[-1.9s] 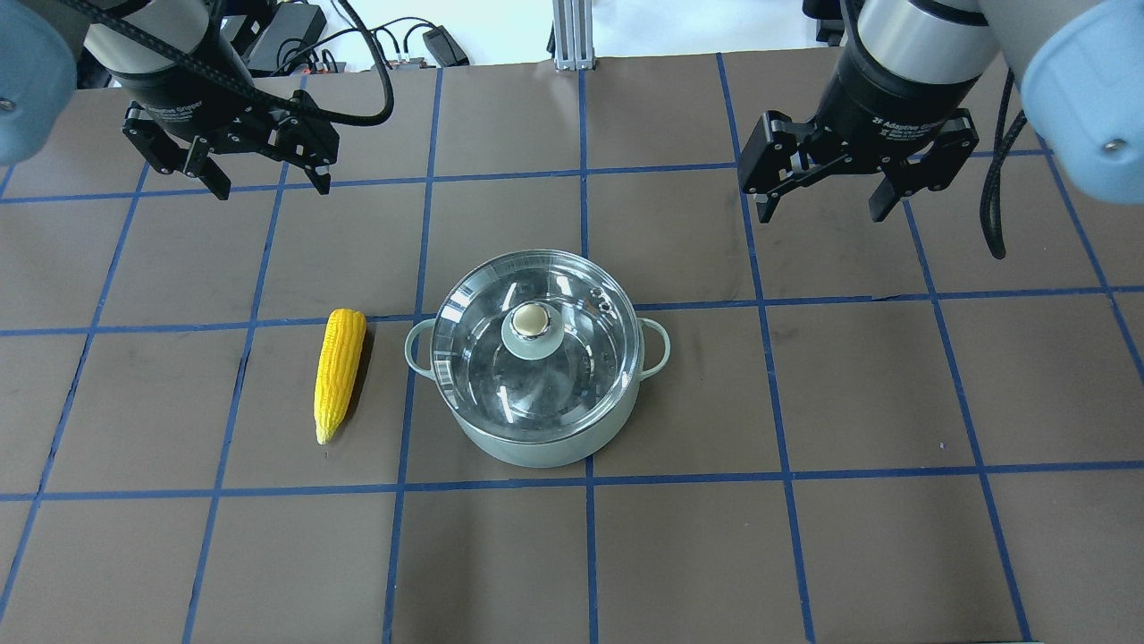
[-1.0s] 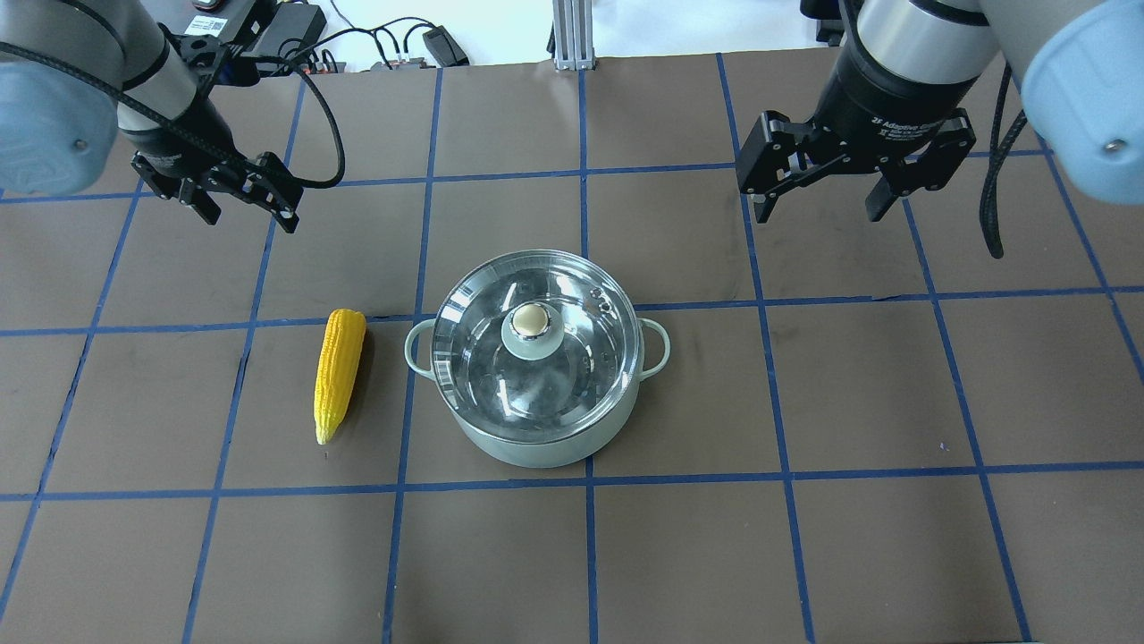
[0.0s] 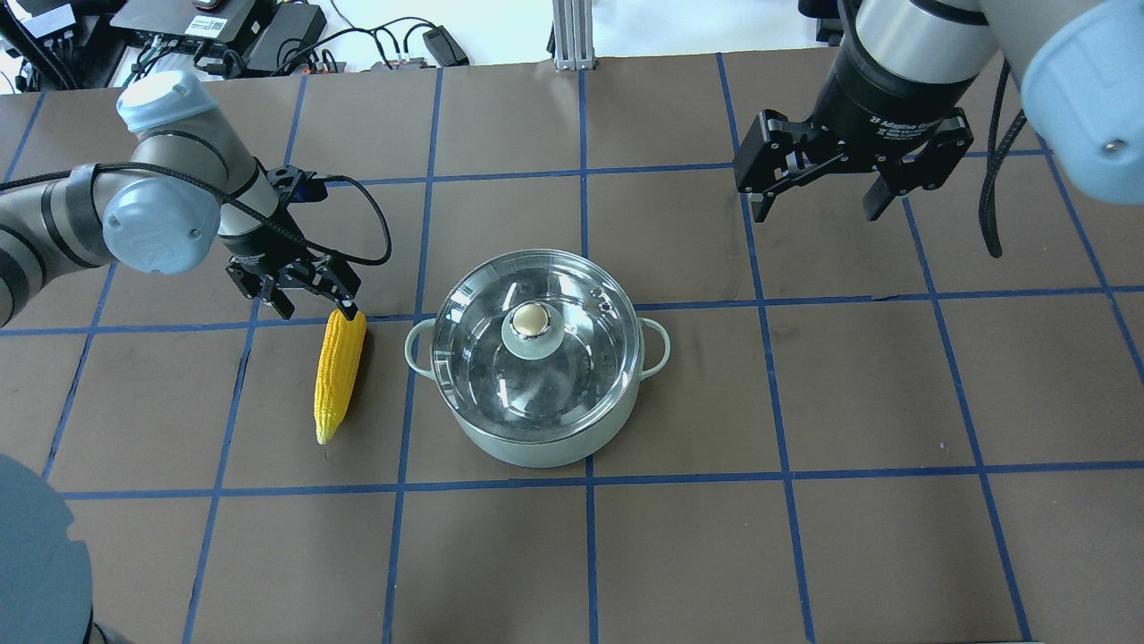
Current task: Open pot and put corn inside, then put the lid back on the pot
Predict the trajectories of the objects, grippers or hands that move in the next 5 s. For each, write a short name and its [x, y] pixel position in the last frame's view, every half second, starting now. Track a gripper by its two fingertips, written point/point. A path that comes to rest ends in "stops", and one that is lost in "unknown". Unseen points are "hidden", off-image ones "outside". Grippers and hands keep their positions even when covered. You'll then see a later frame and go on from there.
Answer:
yellow corn cob: [338, 372] [338, 372] [338, 372] [335, 371] [300, 344] [217, 256] [178, 214] [183, 217] stops
robot's left gripper: [294, 315]/[352, 315] [306, 344]/[363, 344] [315, 355]/[370, 354] [330, 358]/[359, 357] [300, 330]/[329, 329] [205, 231]/[235, 230] [170, 191]/[202, 190] [175, 196]/[206, 195] stops
robot's right gripper: [760, 215]/[865, 214] [762, 216]/[866, 213] [762, 216]/[866, 213] [761, 216]/[866, 213] [761, 217]/[865, 213] [761, 216]/[865, 213] [762, 216]/[867, 213] [762, 217]/[867, 213] [755, 215]/[859, 215] [608, 238]/[701, 245] [500, 300]/[582, 306]

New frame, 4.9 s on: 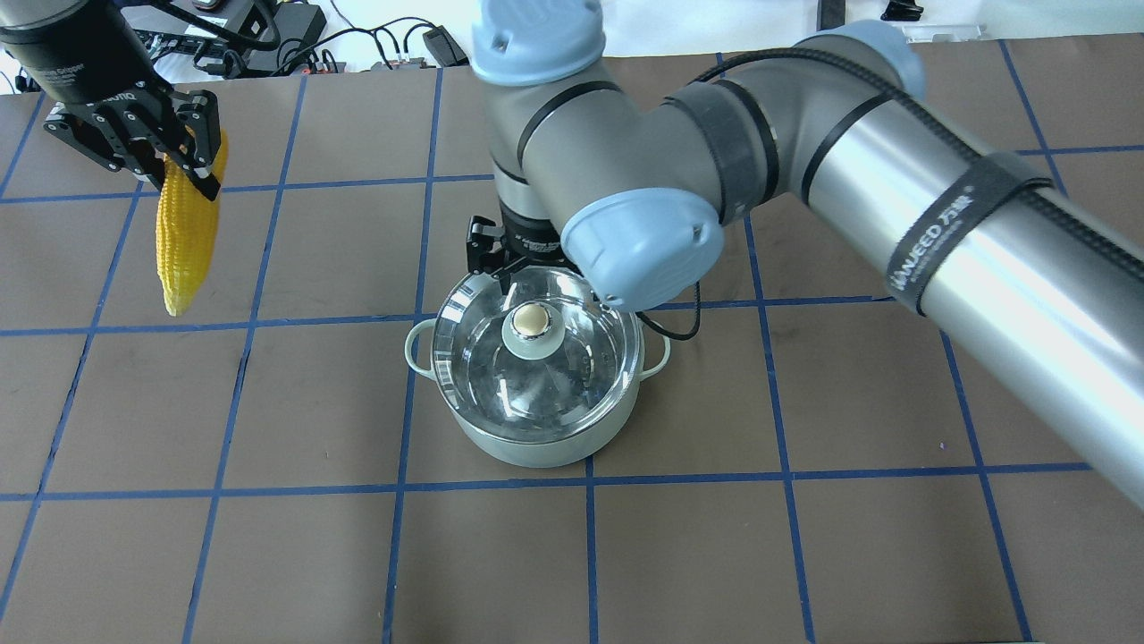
yellow corn cob: [189, 218] [191, 222] [197, 225] [202, 226] [208, 226] [239, 223] [353, 242] [461, 284] [511, 327] [519, 352] [520, 362]
glass pot lid: [536, 345] [536, 345] [536, 345] [539, 340] [550, 330] [625, 280] [726, 260] [764, 258] stops
robot's left gripper: [181, 197]/[213, 195] [184, 200]/[216, 198] [190, 204]/[222, 202] [193, 205]/[224, 202] [199, 206]/[230, 202] [223, 203]/[254, 196] [335, 220]/[367, 213] [454, 264]/[483, 261] [508, 308]/[535, 306] [510, 332]/[536, 330] [511, 343]/[536, 342]
robot's right gripper: [517, 282]/[601, 289] [488, 317]/[564, 322] [496, 323]/[565, 326] [515, 332]/[556, 334] [522, 314]/[566, 316] [600, 261]/[651, 261] [715, 238]/[774, 237] [746, 239]/[806, 237] stops

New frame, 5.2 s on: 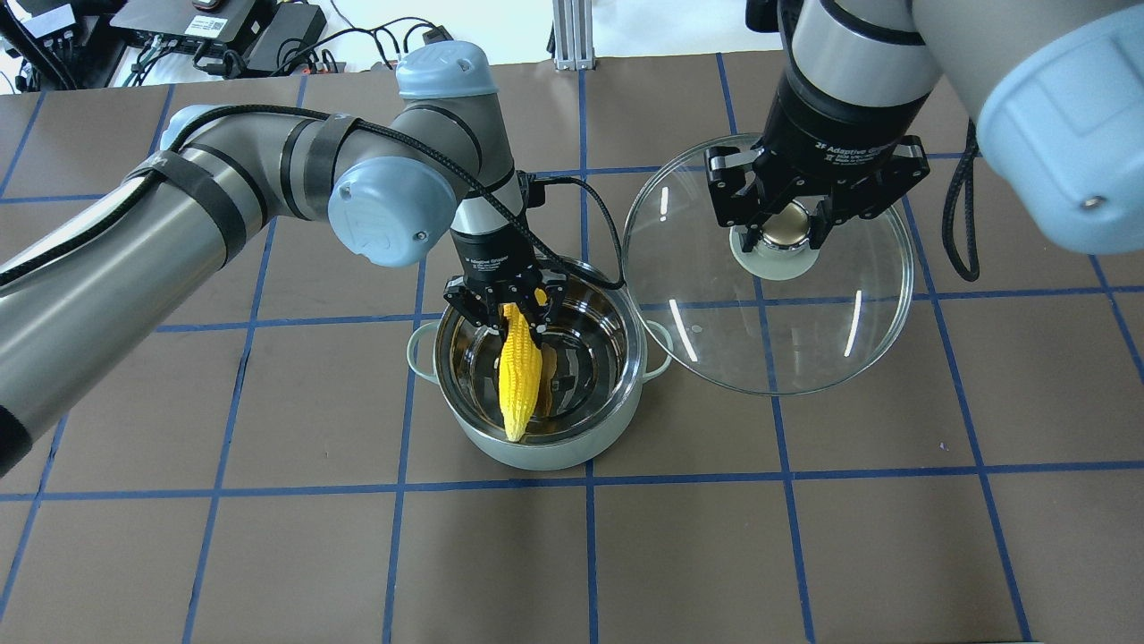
glass pot lid: [769, 263] [769, 263] [765, 263] [752, 270] [660, 291] [550, 298] [537, 315] [537, 331] [539, 339] stops
robot's left gripper: [511, 344]/[535, 343] [494, 340]/[550, 336] [467, 318]/[541, 312] [376, 252]/[455, 245] [258, 210]/[343, 212] [210, 193]/[298, 203] [227, 181]/[312, 189] [229, 180]/[314, 188] [230, 181]/[315, 188] [231, 183]/[316, 190] [242, 184]/[326, 190]
robot's right gripper: [748, 244]/[807, 242] [748, 244]/[807, 241] [746, 245]/[805, 242] [740, 249]/[799, 247] [634, 273]/[687, 271] [523, 273]/[569, 275] [516, 289]/[560, 291] [514, 314]/[557, 315] [518, 324]/[560, 324] stops

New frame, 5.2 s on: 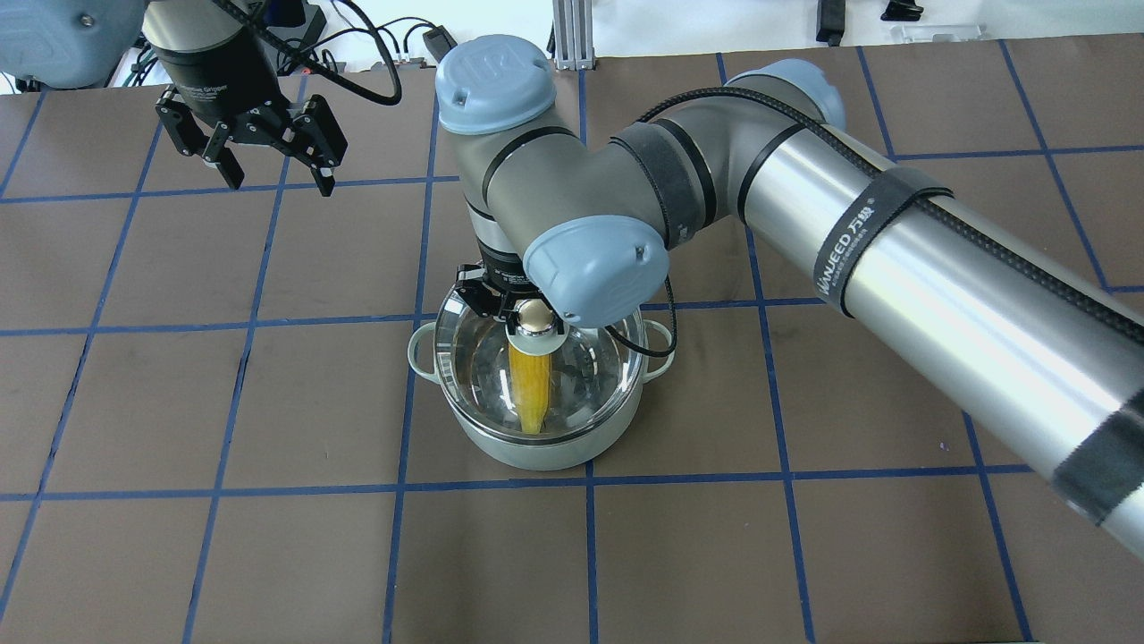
robot's left gripper: [243, 184]/[326, 190] [243, 185]/[327, 190] [244, 185]/[328, 190] [244, 184]/[327, 190] [244, 185]/[327, 190] [245, 185]/[328, 190] [246, 186]/[330, 191] [242, 174]/[327, 179] [233, 156]/[321, 162] [235, 151]/[324, 154] [241, 154]/[331, 150]
robot's right gripper: [518, 327]/[560, 327] [518, 327]/[560, 327] [517, 331]/[559, 331] [516, 335]/[558, 335] [515, 332]/[557, 333] [515, 332]/[557, 332] [515, 333]/[557, 333] [517, 332]/[559, 331] [513, 331]/[561, 331] [499, 315]/[580, 314] [584, 249]/[677, 254]

